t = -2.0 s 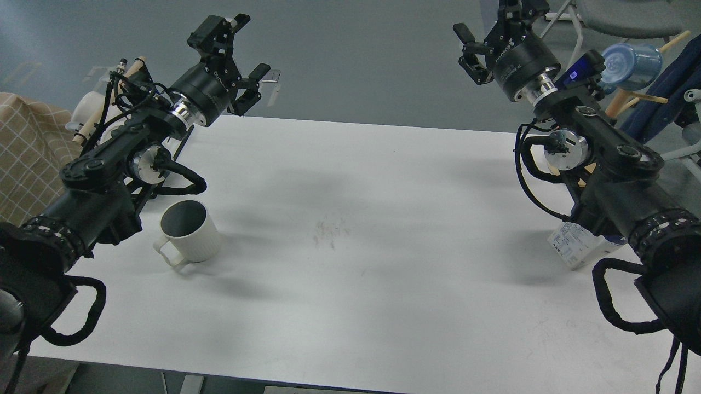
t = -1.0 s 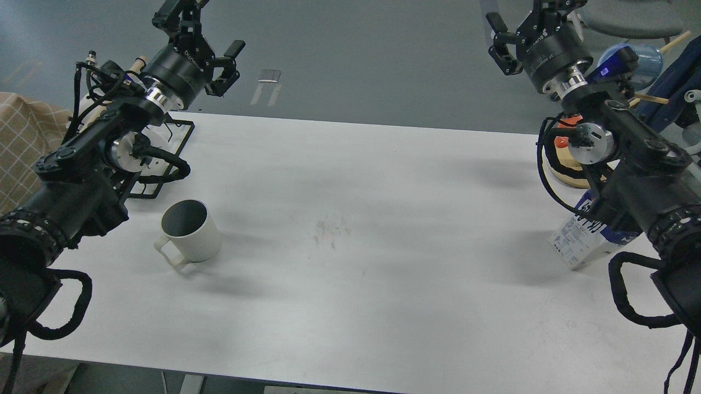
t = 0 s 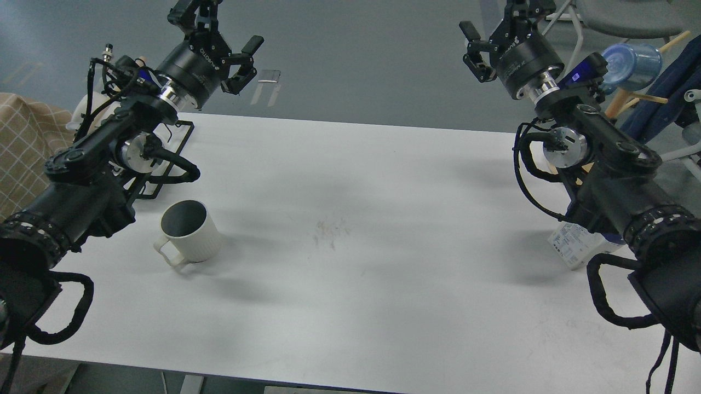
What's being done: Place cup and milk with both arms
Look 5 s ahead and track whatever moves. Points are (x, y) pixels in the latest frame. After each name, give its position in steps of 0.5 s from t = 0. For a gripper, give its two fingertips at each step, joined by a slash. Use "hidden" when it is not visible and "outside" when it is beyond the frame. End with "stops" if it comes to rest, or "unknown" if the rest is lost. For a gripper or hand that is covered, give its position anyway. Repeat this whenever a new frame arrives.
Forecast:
white mug with dark interior: (189, 232) (189, 232) (189, 232) (189, 232) (189, 232) (189, 232) (189, 232) (202, 227) (283, 199) (348, 209) (363, 229)
robot's left gripper: outside/(256, 36) outside/(268, 46) (245, 131)/(218, 132) (171, 211)/(137, 193) (190, 208)/(157, 197) (190, 212)/(157, 204) (179, 215)/(176, 215) (180, 211)/(180, 211) (241, 172)/(241, 172) (354, 179)/(354, 179) (361, 204)/(361, 204)
robot's right gripper: outside/(463, 21) outside/(461, 16) outside/(461, 14) outside/(460, 19) outside/(463, 19) outside/(462, 22) outside/(463, 23) outside/(460, 24) outside/(463, 12) outside outside

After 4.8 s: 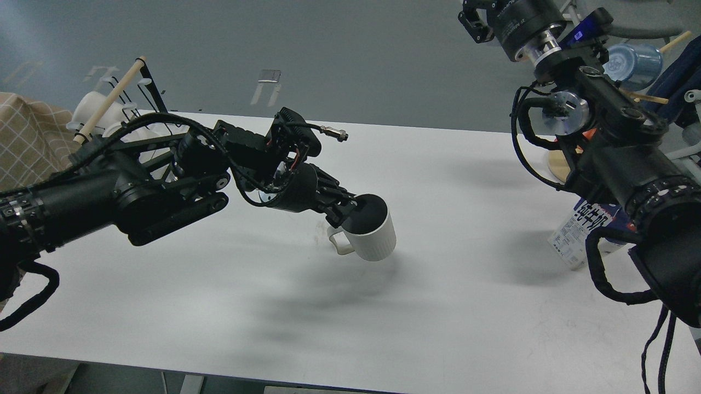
white mug with dark interior: (366, 228) (358, 231) stops
robot's left gripper: (359, 205)/(359, 205) (345, 212)/(345, 212) (350, 223)/(333, 203) (368, 203)/(345, 176) outside/(323, 4) outside outside outside/(277, 12) stops
robot's right gripper: outside outside outside outside outside (637, 12)/(654, 31) (694, 197)/outside (655, 247)/(699, 228) (594, 243)/(630, 226) (583, 236)/(618, 220) (591, 222)/(599, 218)

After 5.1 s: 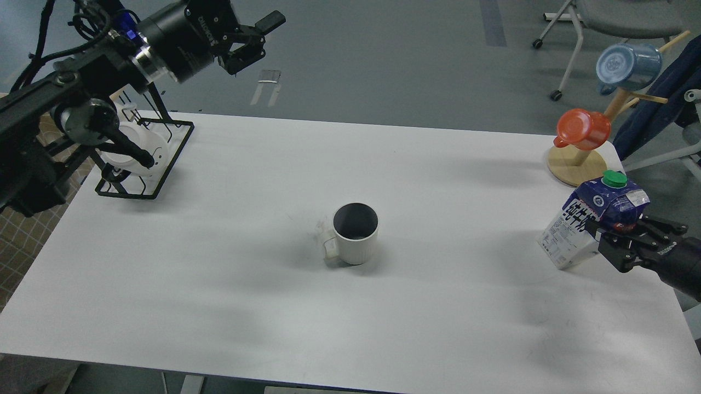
blue and white milk carton: (593, 221) (577, 178) (501, 178) (438, 185) (418, 191) (404, 196) stops
robot's left gripper: outside/(277, 14) outside/(277, 15) outside/(278, 16) outside/(278, 22) outside/(273, 25) outside/(275, 25) outside/(274, 25) outside/(274, 25) outside/(274, 24) outside/(250, 6) outside/(248, 17)
robot's right gripper: (593, 226)/(597, 224) (581, 184)/(584, 182) (499, 182)/(502, 180) (441, 189)/(445, 187) (414, 194)/(418, 190) (405, 203)/(418, 189) (405, 208)/(428, 184) (425, 215)/(449, 191) (487, 171)/(513, 155) outside outside

